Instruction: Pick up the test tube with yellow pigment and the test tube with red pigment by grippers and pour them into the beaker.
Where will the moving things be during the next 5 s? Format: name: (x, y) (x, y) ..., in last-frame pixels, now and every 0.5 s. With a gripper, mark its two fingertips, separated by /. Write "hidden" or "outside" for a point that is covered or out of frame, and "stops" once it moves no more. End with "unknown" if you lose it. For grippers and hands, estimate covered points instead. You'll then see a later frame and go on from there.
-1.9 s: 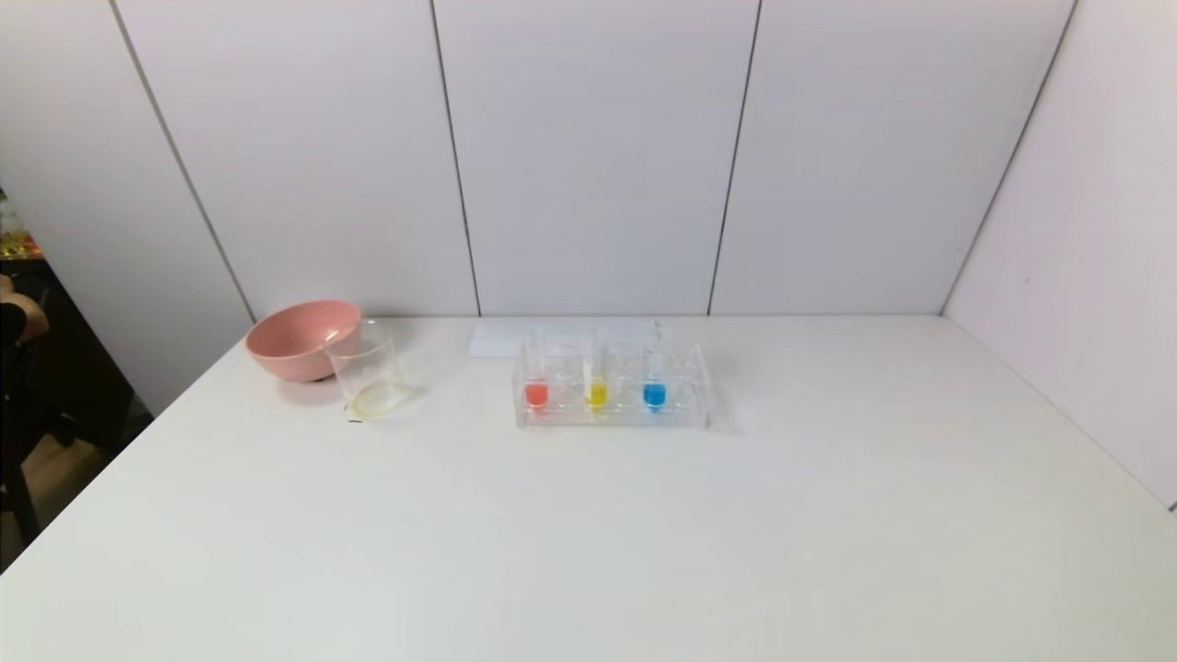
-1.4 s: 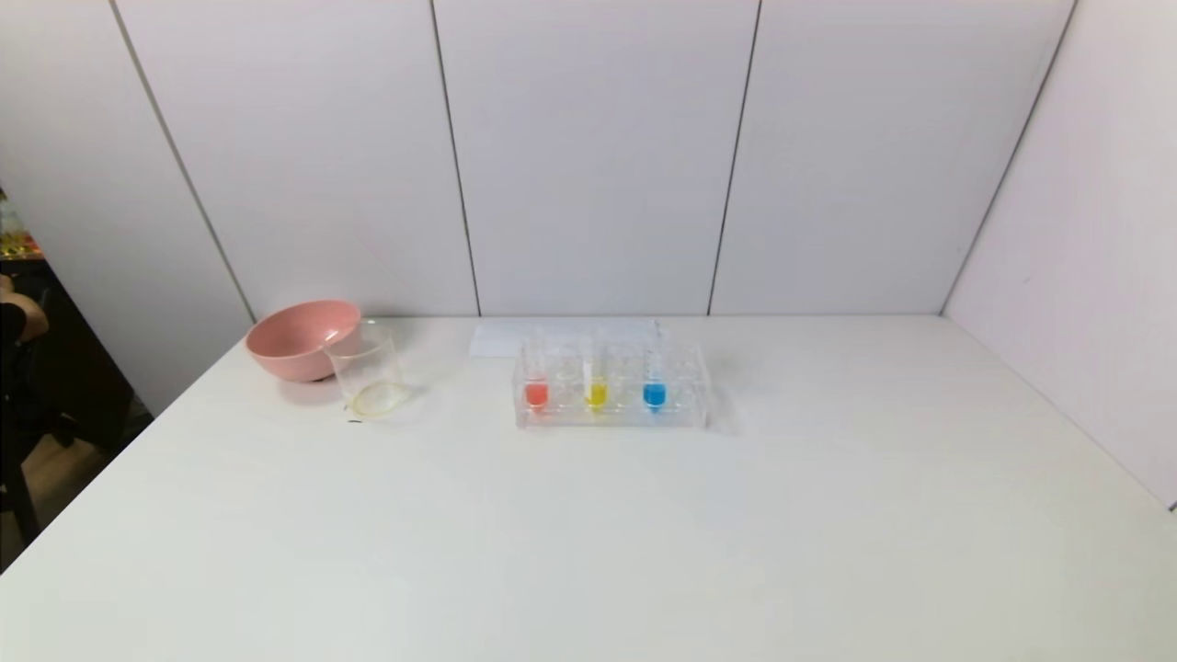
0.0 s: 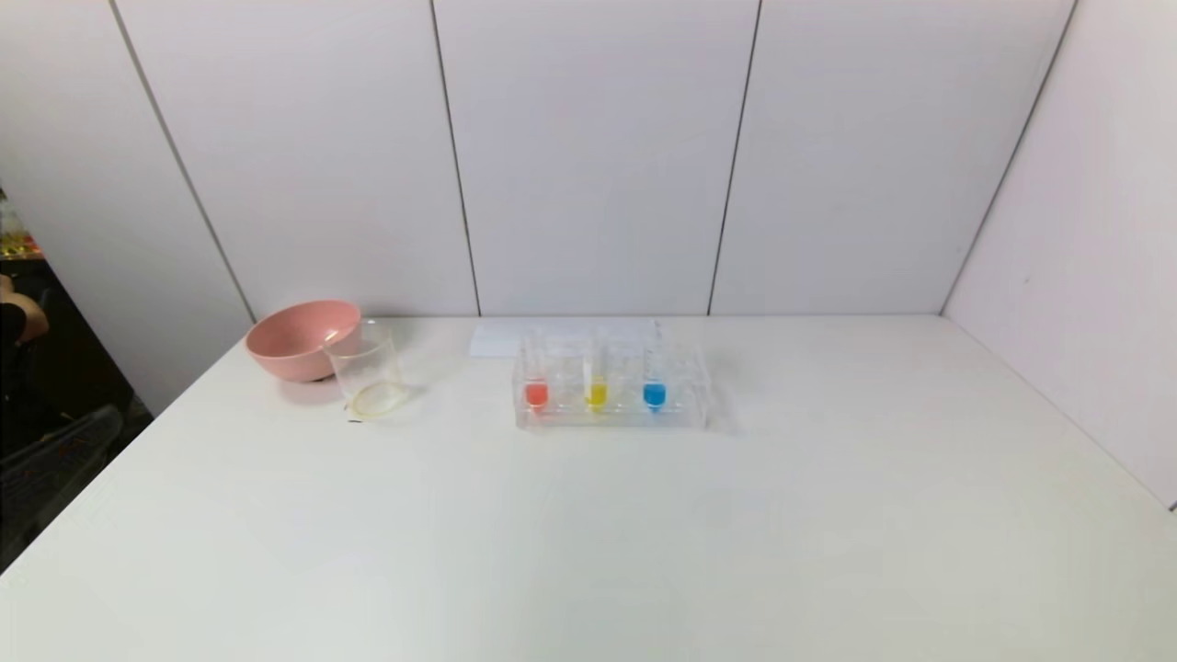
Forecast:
robot's left gripper: outside/(107, 423) (132, 295)/(240, 306) (266, 276)/(359, 287) (361, 289)/(446, 302) (428, 321)/(508, 335) (457, 344)/(532, 357) (472, 353)/(544, 366) (482, 347)/(552, 358) (493, 343)/(562, 353) (500, 348)/(567, 359) (523, 352)/(559, 358)

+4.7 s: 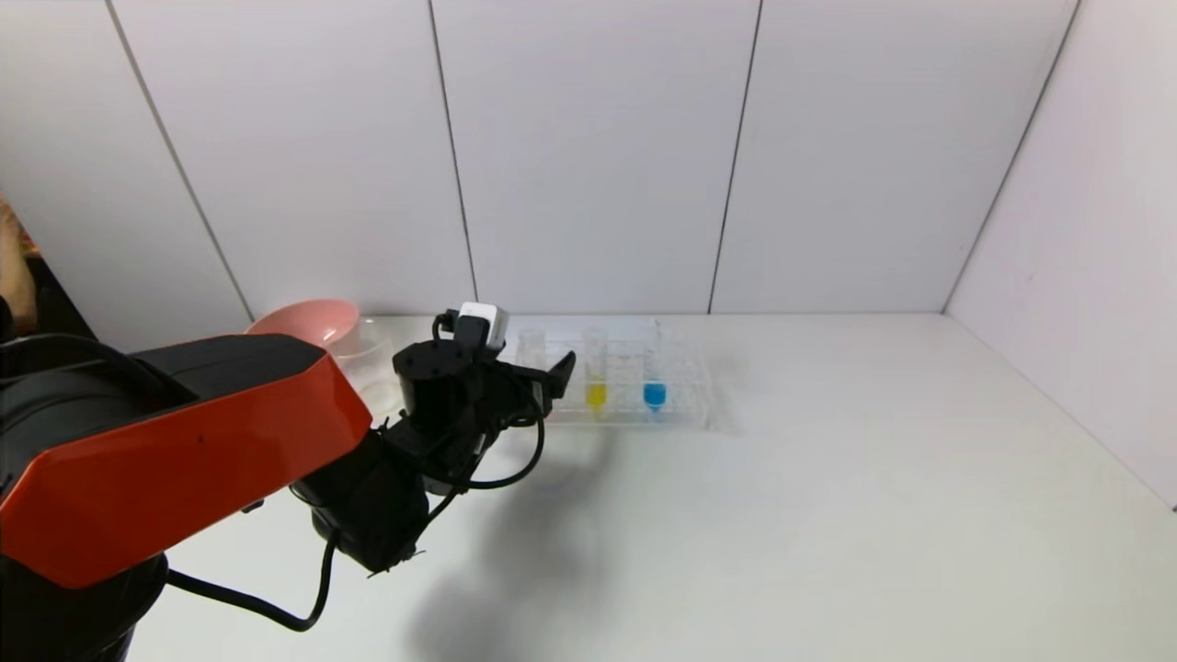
test tube with red pigment: (535, 375) (535, 375) (535, 375) (535, 363) (532, 340) (525, 315) (498, 287) (451, 264) (397, 252) (332, 247) (272, 253)
robot's left gripper: (506, 348)/(569, 358) (531, 354)/(551, 357) (533, 355)/(548, 357) (531, 344)/(547, 346) (526, 320)/(543, 323) (519, 294)/(536, 296) (492, 263)/(510, 264) (443, 248)/(462, 249) (389, 231)/(408, 232) (326, 229)/(346, 230) (256, 231)/(278, 231)

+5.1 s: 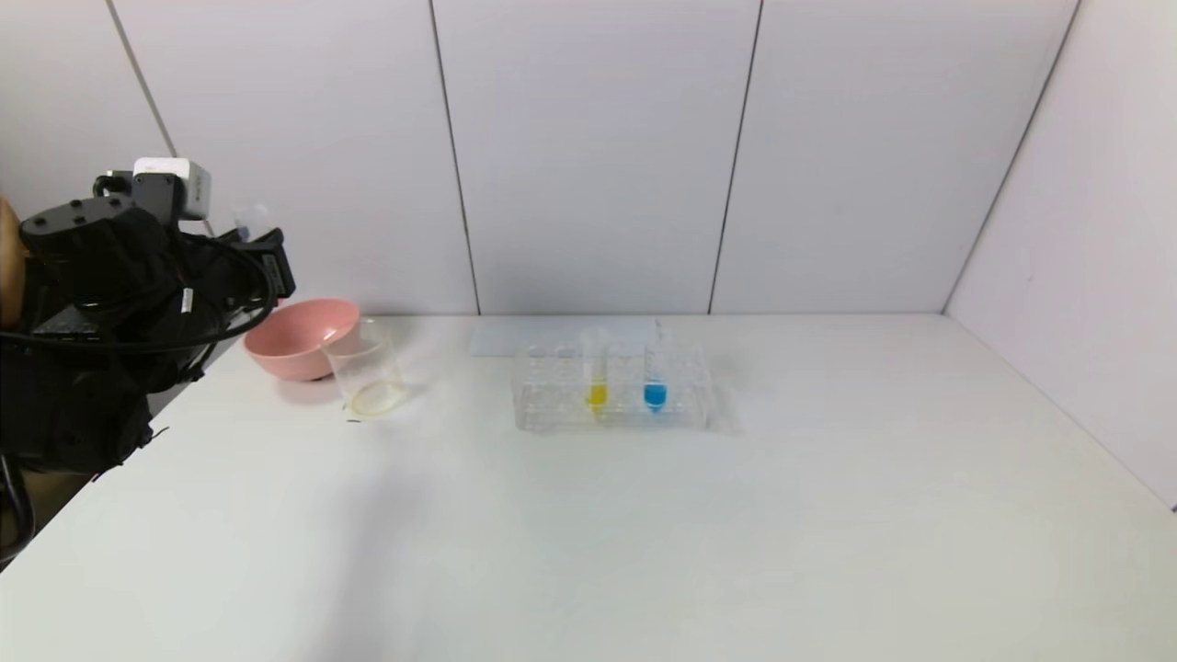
test tube with red pigment: (265, 254) (253, 278) (250, 292) (249, 305) (248, 318) (248, 323) (267, 322) (277, 320) stops
robot's left gripper: (252, 234)/(274, 234) (241, 260)/(263, 259) (241, 283)/(262, 282) (237, 288)/(258, 287) (247, 300)/(266, 300) (247, 306)/(265, 307) (268, 304)/(285, 307) (281, 295)/(297, 301) (287, 302)/(302, 309) stops

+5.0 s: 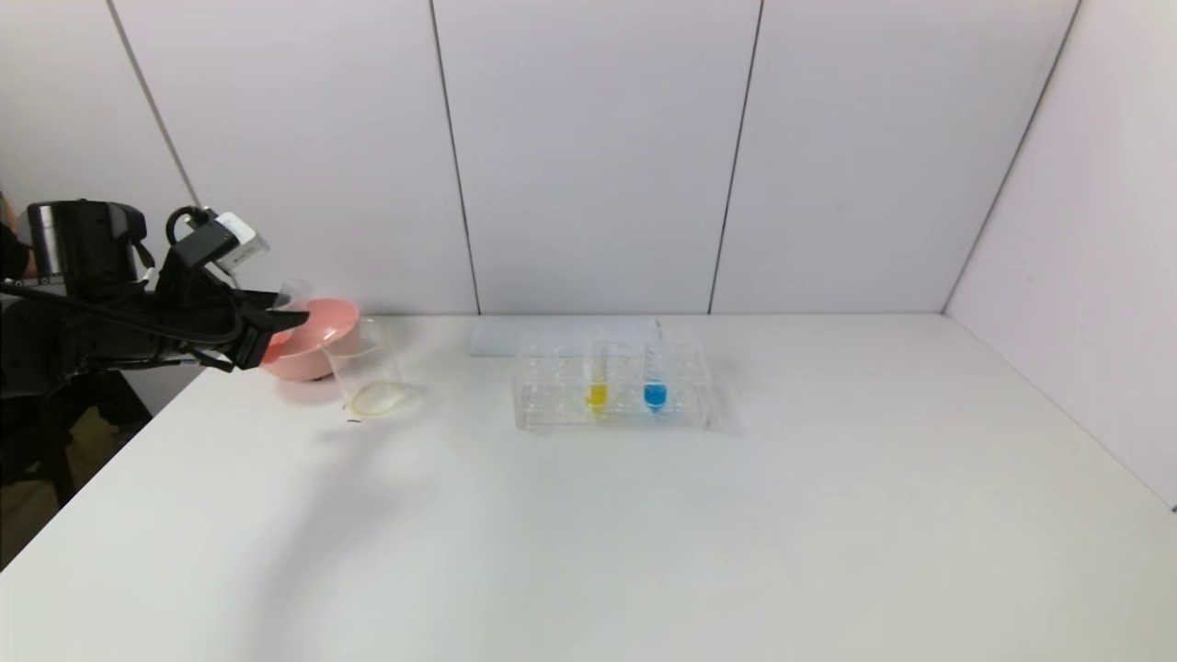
robot's left gripper: (286, 301)/(299, 312) (280, 316)/(291, 327) (280, 316)/(289, 330) (274, 322)/(281, 337) (283, 316)/(289, 330) (289, 316)/(295, 331) (287, 313)/(292, 329) (290, 311)/(294, 328) (291, 311)/(294, 328) stops

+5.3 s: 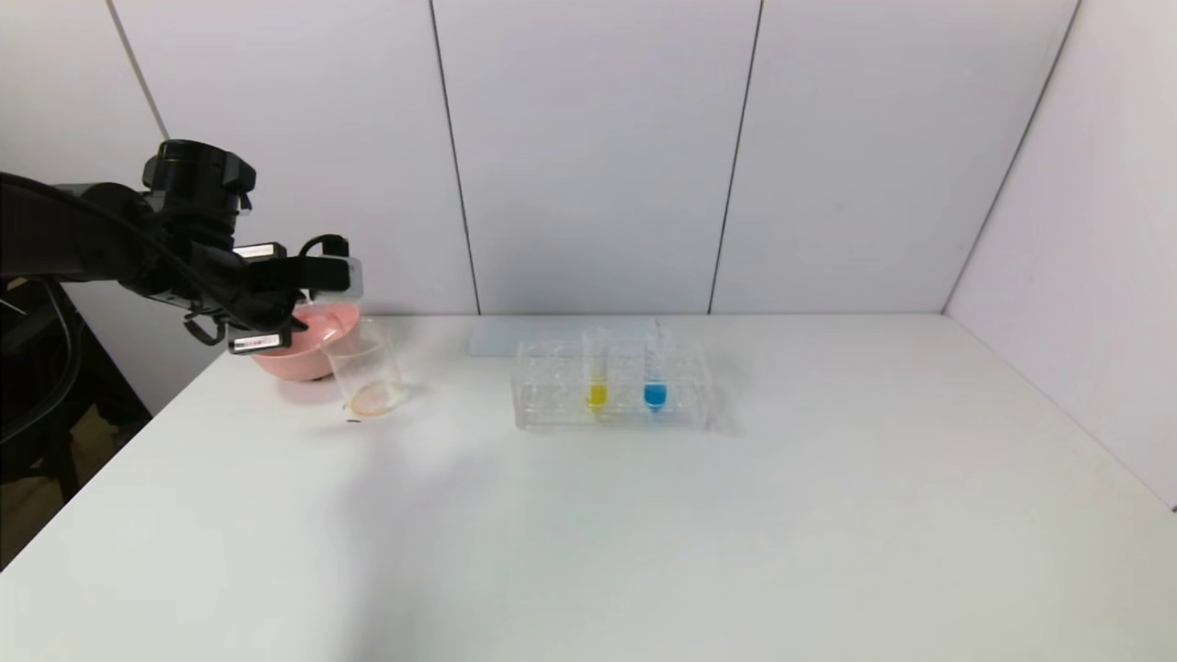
test tube with red pigment: (291, 316) (291, 313) (291, 310) (293, 302) (294, 302) (298, 283) (283, 248) (257, 224) (255, 232) (261, 244) (281, 261)
robot's left gripper: (300, 305)/(301, 322) (300, 305)/(301, 322) (298, 302)/(298, 320) (291, 284)/(289, 302) (296, 286)/(295, 304) (300, 272)/(301, 290) (296, 240)/(305, 257) (266, 201)/(285, 211) (242, 209)/(262, 213) (250, 229)/(270, 229) (268, 244)/(286, 244)

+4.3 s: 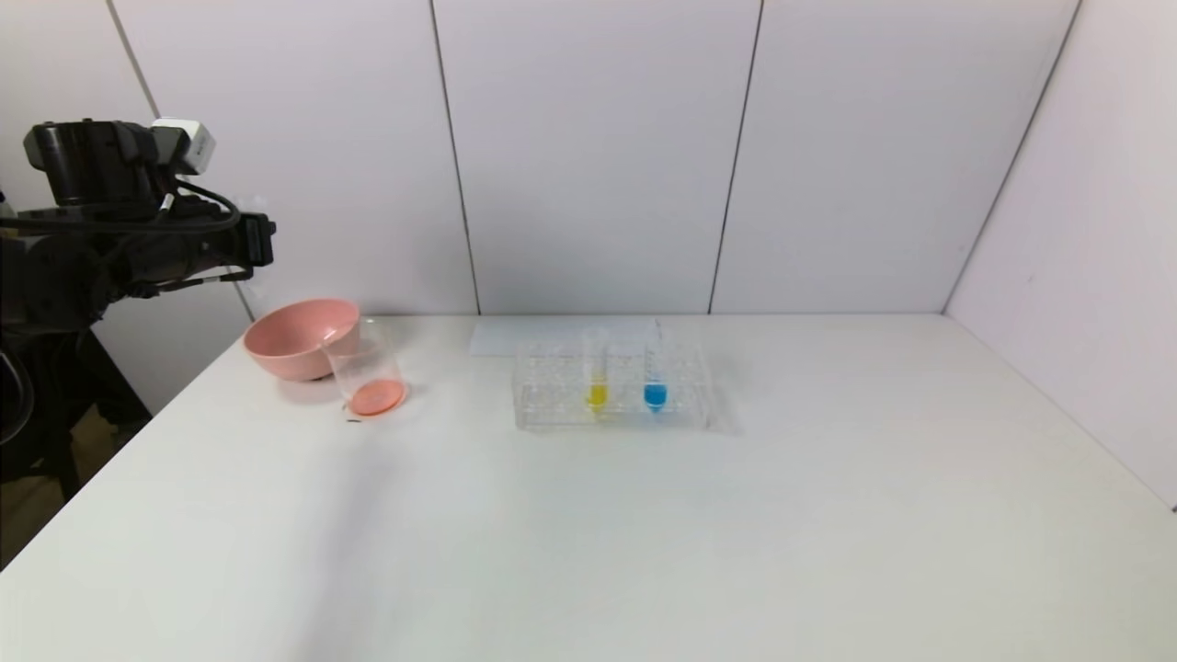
test tube with red pigment: (254, 239) (274, 255) (294, 269) (307, 279) (313, 289) (306, 292) (299, 296) (303, 311) (308, 327) (311, 338) (311, 338)
robot's left gripper: (247, 225)/(267, 227) (263, 240)/(281, 239) (283, 248)/(301, 247) (300, 259)/(317, 258) (305, 269)/(321, 268) (301, 279)/(316, 278) (292, 280)/(307, 278) (285, 284)/(301, 283) (265, 284)/(314, 281) (247, 272)/(317, 267) (222, 245)/(304, 241)

